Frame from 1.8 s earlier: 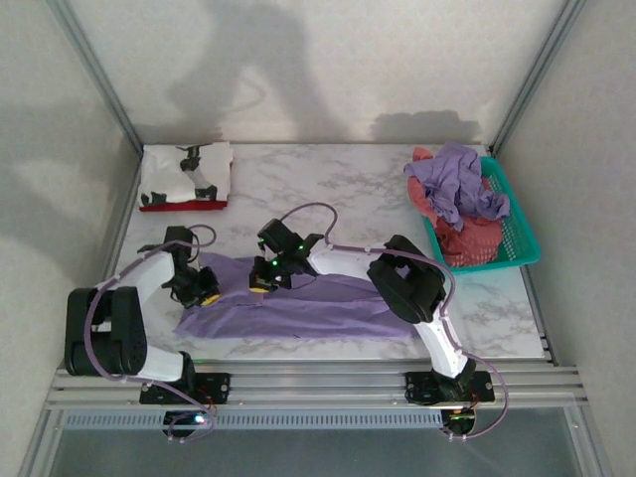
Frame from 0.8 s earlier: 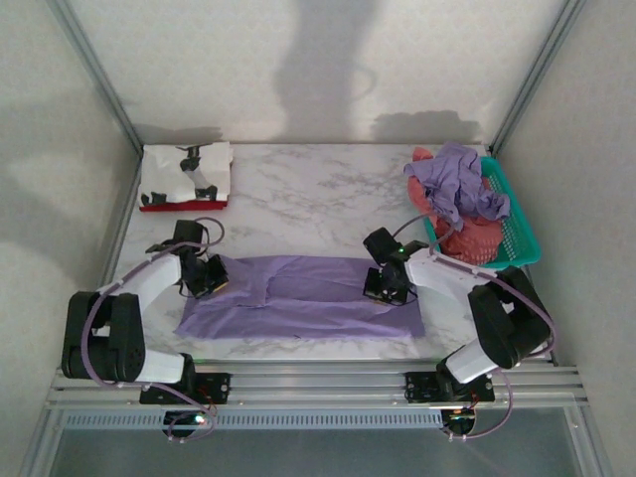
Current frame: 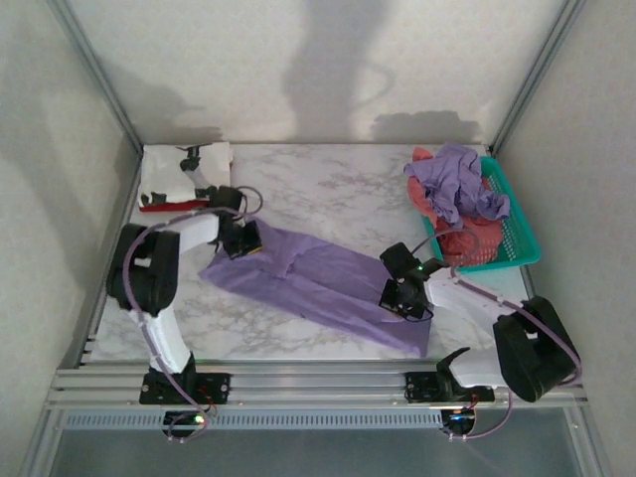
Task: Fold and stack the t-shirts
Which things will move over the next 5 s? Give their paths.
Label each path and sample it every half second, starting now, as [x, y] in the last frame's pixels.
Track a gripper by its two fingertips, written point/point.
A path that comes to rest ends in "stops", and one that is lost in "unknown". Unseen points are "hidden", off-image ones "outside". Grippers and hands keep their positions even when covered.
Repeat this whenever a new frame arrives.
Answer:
purple t-shirt with printed lettering: [320, 285] [325, 276] [329, 274] [332, 270] [335, 265] [336, 261] [334, 258] [332, 257] [330, 253] stops
robot's left gripper: [258, 248]/[258, 248] [277, 213]/[277, 213] [277, 242]/[277, 242] [298, 213]/[298, 213] [315, 182]/[315, 182] [307, 216]/[307, 216] [320, 195]/[320, 195] [317, 206]/[317, 206] [314, 217]/[314, 217] [317, 209]/[321, 208] [310, 221]/[321, 220]
robot's right gripper: [394, 308]/[394, 308] [394, 300]/[394, 300] [391, 314]/[391, 314] [369, 320]/[369, 320] [361, 303]/[362, 304] [383, 327]/[383, 327] [360, 330]/[360, 330] [366, 321]/[366, 322] [358, 331]/[358, 331] [351, 307]/[356, 310] [379, 312]/[389, 317]

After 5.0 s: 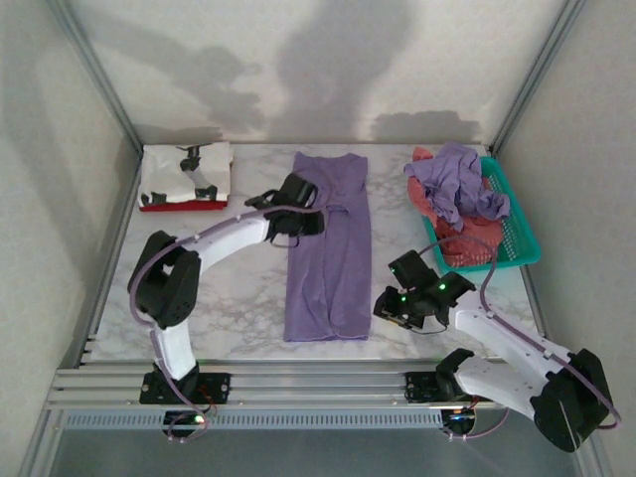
purple t-shirt with printed lettering: [329, 248] [329, 248] [329, 248] [329, 248] [331, 248] [333, 240] [333, 226] [333, 222] stops
robot's left gripper: [308, 225]/[319, 224] [284, 285]/[297, 284] [277, 326]/[290, 325] [282, 332]/[286, 331] [288, 337]/[288, 337] [301, 297]/[301, 297] [303, 250]/[303, 250] [298, 234]/[298, 234] [292, 224]/[292, 224] [279, 211]/[293, 208] [300, 230]/[300, 230]
robot's right gripper: [379, 313]/[389, 318] [369, 327]/[384, 333] [363, 330]/[376, 335] [364, 334]/[369, 336] [369, 340]/[370, 340] [376, 307]/[377, 307] [372, 256]/[372, 256] [367, 237]/[367, 237] [369, 226]/[370, 226] [365, 218]/[379, 223] [370, 234]/[373, 235]

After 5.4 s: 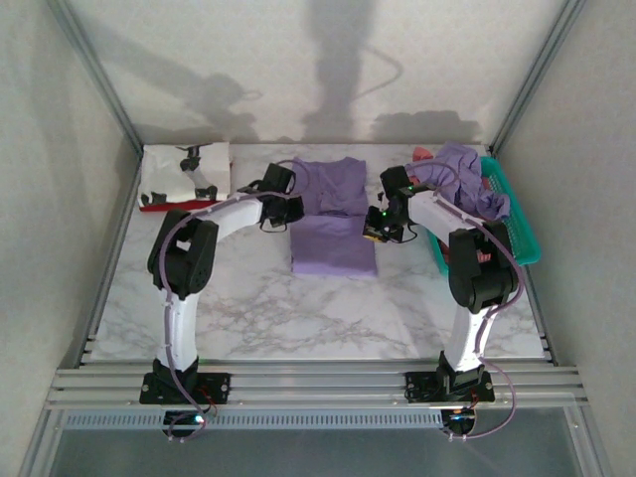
purple t-shirt with printed lettering: [332, 219] [332, 219] [330, 221] [340, 248] [342, 262] [343, 273] stops
robot's left gripper: [299, 214]/[299, 214] [312, 221]/[312, 221] [306, 249]/[306, 249] [309, 275]/[309, 275] [320, 298]/[320, 298] [317, 304]/[317, 304] [304, 308]/[308, 307] [304, 308]/[304, 308] [301, 326]/[301, 326] [309, 334]/[309, 334] [308, 313]/[308, 313]
robot's right gripper: [366, 236]/[370, 237] [360, 249]/[362, 250] [354, 267]/[355, 268] [358, 304]/[360, 305] [372, 281]/[376, 282] [346, 235]/[349, 236] [331, 237]/[336, 239] [367, 275]/[370, 276] [383, 314]/[384, 315] [382, 321]/[383, 321] [380, 291]/[381, 291]

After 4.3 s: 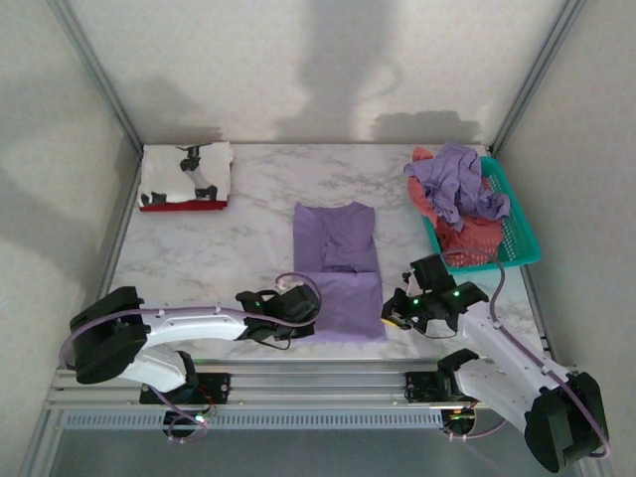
robot's left gripper: [308, 324]/[308, 324] [316, 333]/[316, 333] [292, 265]/[292, 265] [300, 274]/[300, 274] [298, 266]/[298, 266] [298, 309]/[306, 308] [292, 335]/[302, 333] [299, 333]/[309, 331] [305, 335]/[305, 335] [300, 339]/[300, 339] [306, 304]/[306, 304]
robot's right gripper: [382, 318]/[383, 318] [383, 317]/[384, 317] [374, 266]/[374, 266] [378, 264]/[379, 264] [381, 261]/[388, 264] [388, 311]/[401, 314] [387, 332]/[401, 337] [384, 330]/[396, 334] [388, 333]/[388, 333] [390, 346]/[391, 347] [390, 314]/[390, 315]

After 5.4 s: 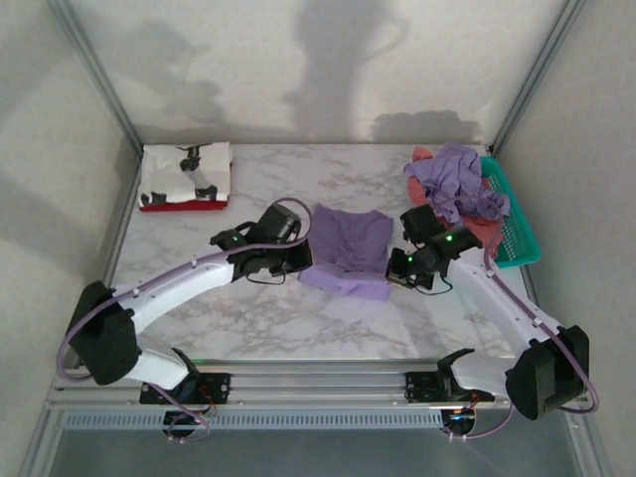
purple t-shirt with printed lettering: [349, 253] [350, 245] [349, 234] [348, 223] [349, 214] [350, 212] [349, 217] [342, 242] [336, 268] [331, 288] [331, 288]
robot's left gripper: [309, 259]/[309, 259] [314, 227]/[314, 227] [317, 207]/[317, 207] [318, 192]/[318, 192] [321, 179]/[321, 179] [310, 176]/[319, 172] [324, 213]/[324, 213] [305, 250]/[305, 250] [297, 279]/[300, 279] [299, 235]/[311, 234] [306, 249]/[314, 249]
robot's right gripper: [392, 280]/[393, 280] [397, 254]/[398, 254] [398, 230]/[399, 230] [396, 212]/[396, 212] [393, 195]/[394, 196] [383, 181]/[396, 188] [368, 214]/[370, 215] [358, 259]/[361, 260] [368, 286]/[380, 290] [377, 273]/[391, 277] [374, 272]/[384, 276]

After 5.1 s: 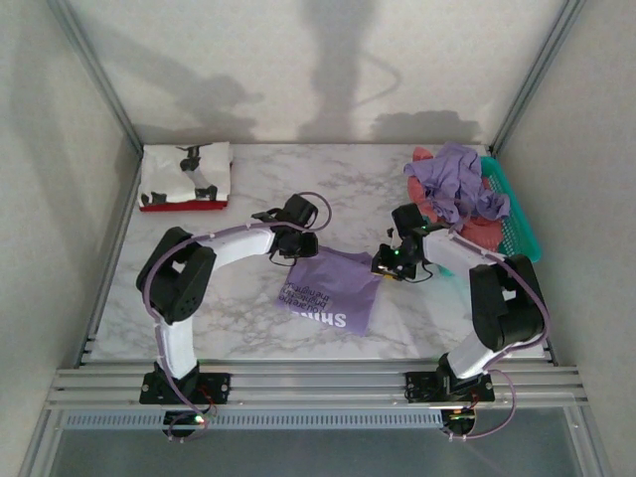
purple t-shirt with printed lettering: [331, 288] [337, 286] [349, 280] [357, 275] [358, 271] [360, 268] [355, 262] [345, 254] [335, 246] [336, 241] [349, 232]
robot's left gripper: [306, 250]/[313, 249] [312, 253]/[312, 253] [320, 253]/[320, 253] [325, 254]/[325, 254] [329, 261]/[329, 261] [319, 255]/[319, 255] [313, 237]/[313, 237] [310, 221]/[310, 221] [310, 210]/[310, 210] stops
robot's right gripper: [375, 272]/[382, 275] [378, 256]/[379, 257] [384, 245]/[385, 245] [383, 234]/[384, 234] [379, 228]/[379, 228] [378, 230]/[379, 230] [377, 230]/[377, 230] [376, 231]/[376, 231] [375, 231]/[375, 231] [381, 217]/[381, 218] [376, 196]/[376, 196]

